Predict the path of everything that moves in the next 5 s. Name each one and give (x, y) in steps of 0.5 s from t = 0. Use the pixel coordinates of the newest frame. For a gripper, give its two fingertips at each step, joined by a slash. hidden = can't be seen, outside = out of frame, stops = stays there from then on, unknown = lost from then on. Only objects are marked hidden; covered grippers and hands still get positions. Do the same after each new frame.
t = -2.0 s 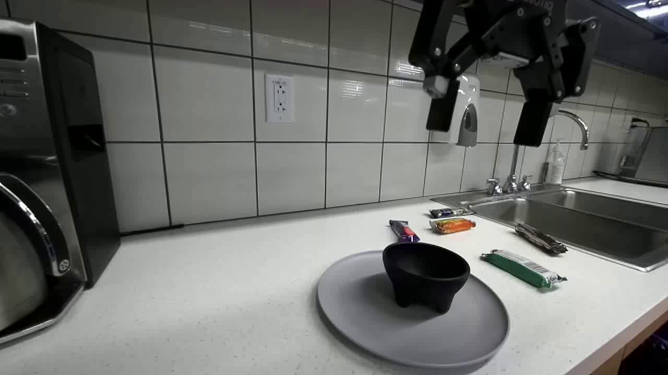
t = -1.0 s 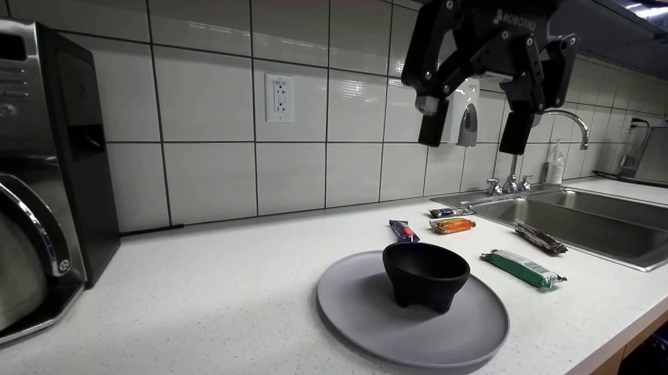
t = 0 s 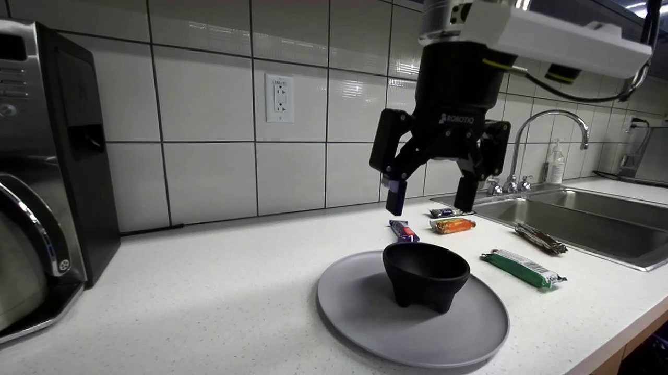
black footed bowl: (426, 276) (426, 276) (426, 276) (426, 276) (426, 276) (419, 276) (414, 274) (405, 260) (395, 232) (378, 215) (348, 219)
gripper: (457, 207)/(397, 211) (440, 223)/(383, 231) (423, 242)/(368, 250) (411, 259)/(358, 267) (403, 267)/(354, 276) (387, 275)/(368, 278) (378, 270)/(373, 270) (371, 258)/(366, 259) (360, 221)/(355, 222) (349, 203)/(343, 203) (319, 199)/(313, 200)

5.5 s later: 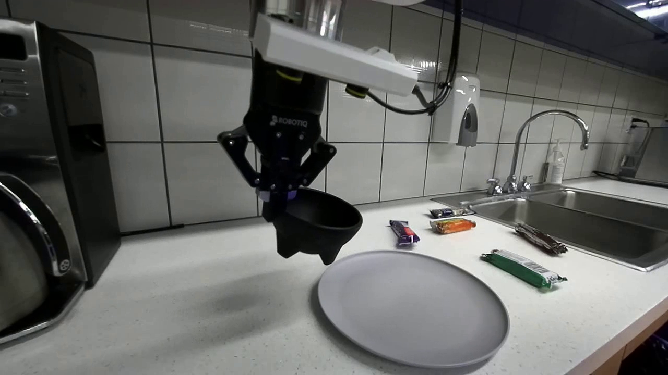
black footed bowl: (315, 224) (287, 239) (259, 254) (236, 269) (231, 281) (228, 293) stops
gripper: (275, 217)/(269, 218) (231, 238)/(225, 239) (202, 257)/(194, 258) (192, 270)/(184, 272) (189, 281)/(181, 284) (195, 280)/(166, 289) (214, 257)/(138, 276) (224, 227)/(143, 241) (274, 211)/(203, 223) (336, 205)/(276, 215) (394, 211)/(338, 220)

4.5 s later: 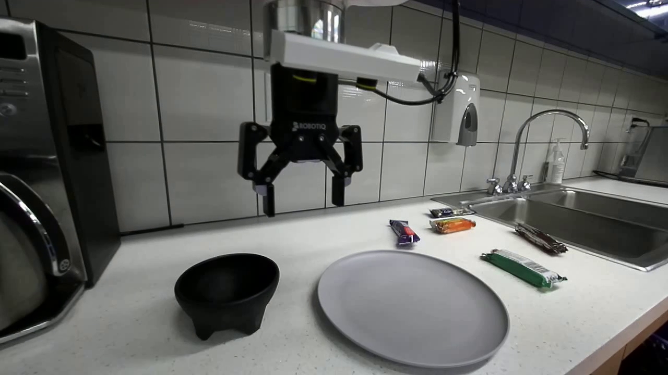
gripper: (332, 205)/(271, 215) (390, 211)/(335, 220) (435, 215)/(381, 222) (475, 217)/(422, 221) (505, 219)/(452, 221) (532, 226)/(480, 229) (556, 234)/(507, 238) (573, 241)/(526, 245) (572, 250)/(525, 253) (564, 257)/(518, 260) (554, 259)/(509, 262)

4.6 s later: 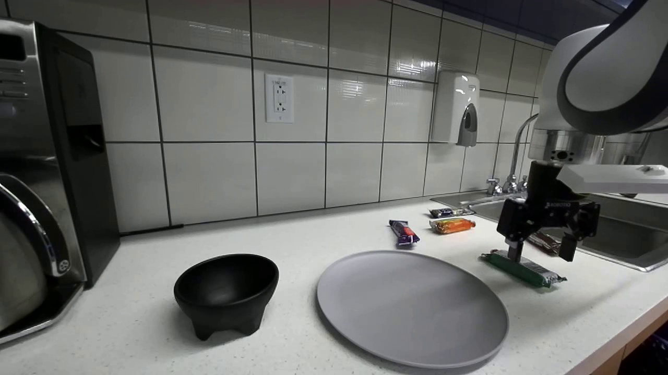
green snack bar: (523, 269) (523, 269) (521, 267) (517, 261) (510, 255) (491, 244) (462, 245) (428, 253) (393, 266) (361, 279) (349, 289)
gripper: (562, 258)/(517, 261) (552, 259)/(508, 262) (534, 263)/(504, 265) (523, 265)/(505, 266) (511, 250)/(494, 252) (493, 237)/(476, 239) (463, 243)/(446, 247) (429, 248)/(411, 253) (393, 260)/(375, 266) (361, 273)/(341, 280) (351, 282)/(331, 290)

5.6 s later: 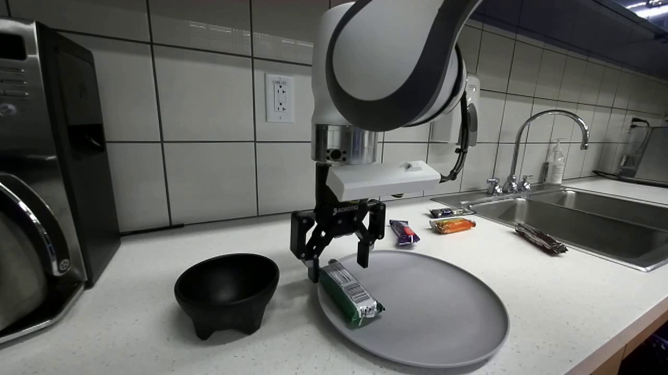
gripper: (359, 265)/(316, 280) (362, 242)/(315, 254) (371, 236)/(324, 243) (383, 230)/(336, 233) (402, 224)/(357, 225) (424, 220)/(382, 221) (427, 225)/(387, 226) (421, 222)/(383, 222) stops

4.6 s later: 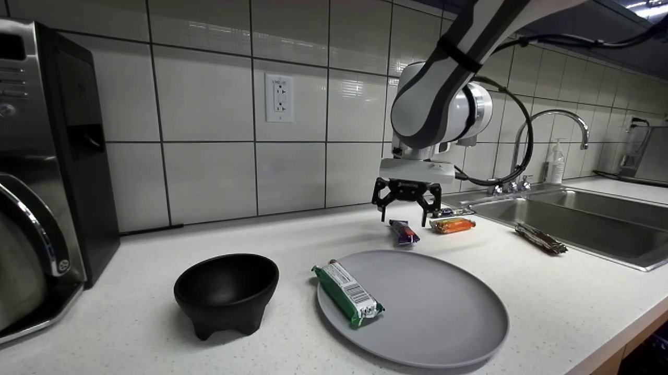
purple snack bar: (404, 232) (404, 232) (403, 232) (403, 232) (398, 228) (391, 220) (379, 218) (367, 223) (363, 225) (367, 233) (372, 242)
gripper: (421, 225)/(385, 222) (420, 227)/(384, 224) (420, 230)/(383, 226) (408, 232)/(390, 231) (403, 231)/(393, 230) (396, 224)/(388, 223) (382, 219)/(374, 219) (370, 225)/(361, 225) (365, 227)/(355, 227) (369, 235)/(359, 235) (374, 240)/(364, 242)

